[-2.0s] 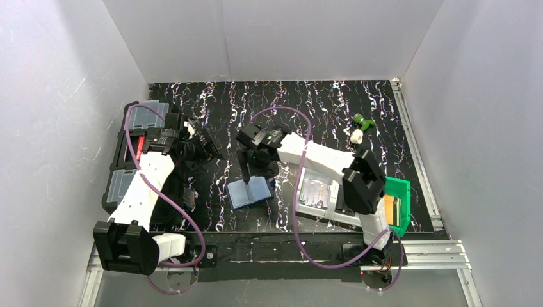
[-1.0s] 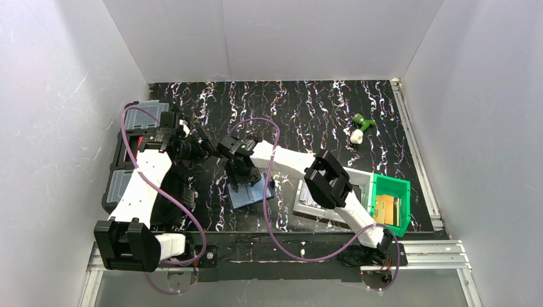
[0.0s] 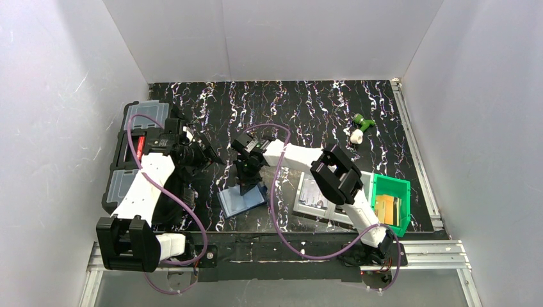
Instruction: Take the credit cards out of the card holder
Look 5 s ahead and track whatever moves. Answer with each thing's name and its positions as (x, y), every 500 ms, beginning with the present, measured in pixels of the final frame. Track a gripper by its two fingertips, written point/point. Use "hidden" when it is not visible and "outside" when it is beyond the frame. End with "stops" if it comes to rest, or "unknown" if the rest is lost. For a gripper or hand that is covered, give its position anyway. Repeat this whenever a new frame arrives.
left gripper: (208, 174)/(224, 164) (212, 181)/(227, 172) (222, 195)/(234, 188) (225, 201)/(237, 194) (228, 201)/(235, 197) (230, 198)/(235, 195) (232, 191)/(237, 189) (233, 188)/(238, 186) (233, 187)/(238, 185) (235, 188)/(240, 186) (231, 190)/(241, 185)

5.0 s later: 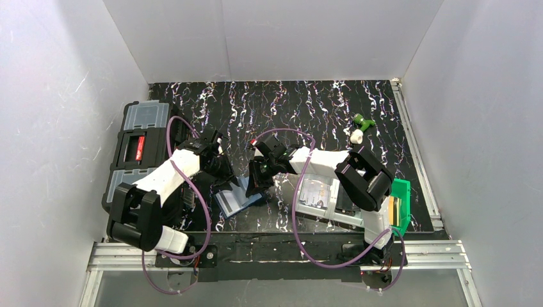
left gripper: (231, 190)/(241, 185) (229, 190)/(242, 183) (225, 193)/(240, 185) (220, 194)/(233, 189) (217, 195)/(227, 191) (222, 198)/(228, 195) (225, 202)/(229, 200) stops
right gripper: (247, 197)/(252, 194) (247, 197)/(252, 194) (246, 197)/(252, 194) (245, 196)/(251, 193) (246, 195)/(252, 192) (244, 194)/(251, 191) (242, 192)/(249, 190) (240, 193)/(248, 191) (237, 195)/(247, 194) (235, 198)/(249, 197) (232, 198)/(245, 199)

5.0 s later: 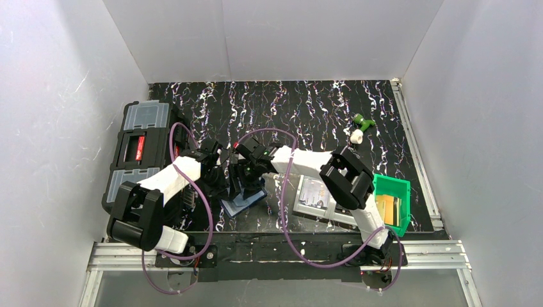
right gripper: (232, 198)/(245, 198) (232, 198)/(246, 199) (232, 200)/(244, 201) (232, 200)/(244, 199) (233, 198)/(244, 198) (233, 197)/(244, 198) (234, 197)/(245, 199) (236, 198)/(248, 200) (240, 200)/(249, 200) (244, 202)/(250, 199) (244, 202)/(250, 199)

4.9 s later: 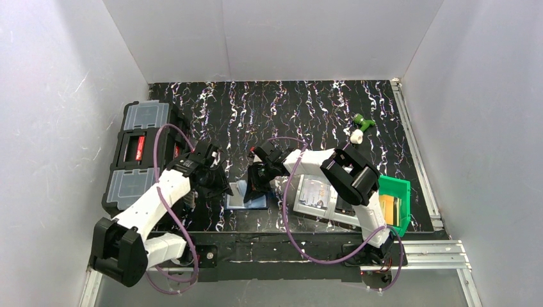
left gripper: (223, 198)/(233, 194) (228, 193)/(236, 189) (233, 188)/(239, 183) (238, 186)/(243, 182) (249, 189)/(255, 186) (237, 185)/(243, 182) (228, 189)/(233, 186) (228, 195)/(233, 193) stops
right gripper: (244, 202)/(250, 199) (243, 201)/(252, 199) (242, 200)/(253, 199) (246, 191)/(257, 194) (257, 184)/(268, 187) (252, 189)/(260, 190) (245, 196)/(252, 195) (245, 197)/(251, 195) (246, 196)/(251, 194) (249, 196)/(253, 194) (251, 196)/(255, 193)

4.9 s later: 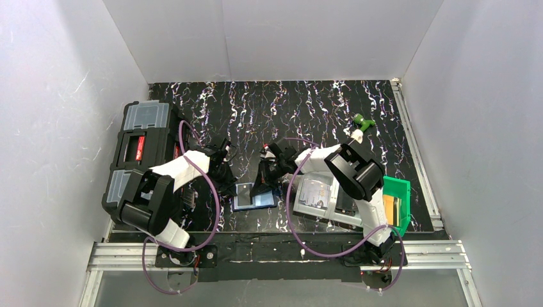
black credit card: (244, 195) (246, 195) (247, 194) (254, 193) (261, 189) (267, 177) (296, 168) (343, 185) (348, 193) (348, 197) (349, 198)
left gripper: (232, 197)/(237, 194) (232, 197)/(237, 194) (232, 197)/(237, 194) (232, 197)/(237, 194) (231, 193)/(236, 190) (224, 177)/(235, 171) (226, 167)/(242, 161) (229, 168)/(249, 163) (231, 167)/(251, 162) (231, 167)/(251, 163) (227, 170)/(246, 165)
right gripper: (251, 196)/(255, 193) (252, 195)/(256, 193) (253, 194)/(256, 193) (259, 191)/(263, 190) (265, 186)/(268, 185) (270, 175)/(273, 175) (299, 166)/(302, 167) (345, 183)/(349, 184) (345, 193)/(350, 194) (339, 190)/(352, 195) (320, 174)/(345, 183)

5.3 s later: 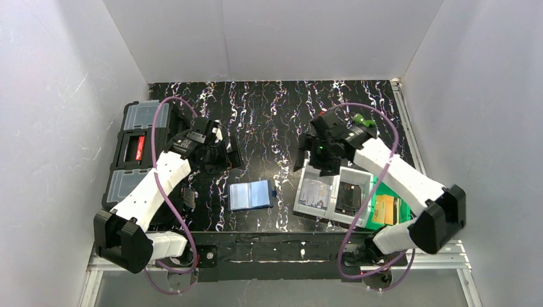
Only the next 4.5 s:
left gripper: (221, 173)/(240, 166) (213, 185)/(230, 177) (211, 189)/(231, 179) (210, 190)/(231, 179) (211, 189)/(232, 178) (219, 194)/(236, 186) (228, 200)/(237, 195) (233, 201)/(238, 198) (236, 201)/(241, 197) (237, 199)/(242, 195)
right gripper: (294, 170)/(322, 176) (253, 176)/(279, 173) (241, 184)/(263, 181) (237, 192)/(256, 188) (245, 196)/(255, 193) (250, 197)/(255, 194) (251, 197)/(256, 194) (250, 196)/(258, 195) (248, 195)/(259, 195) (244, 195)/(259, 195)

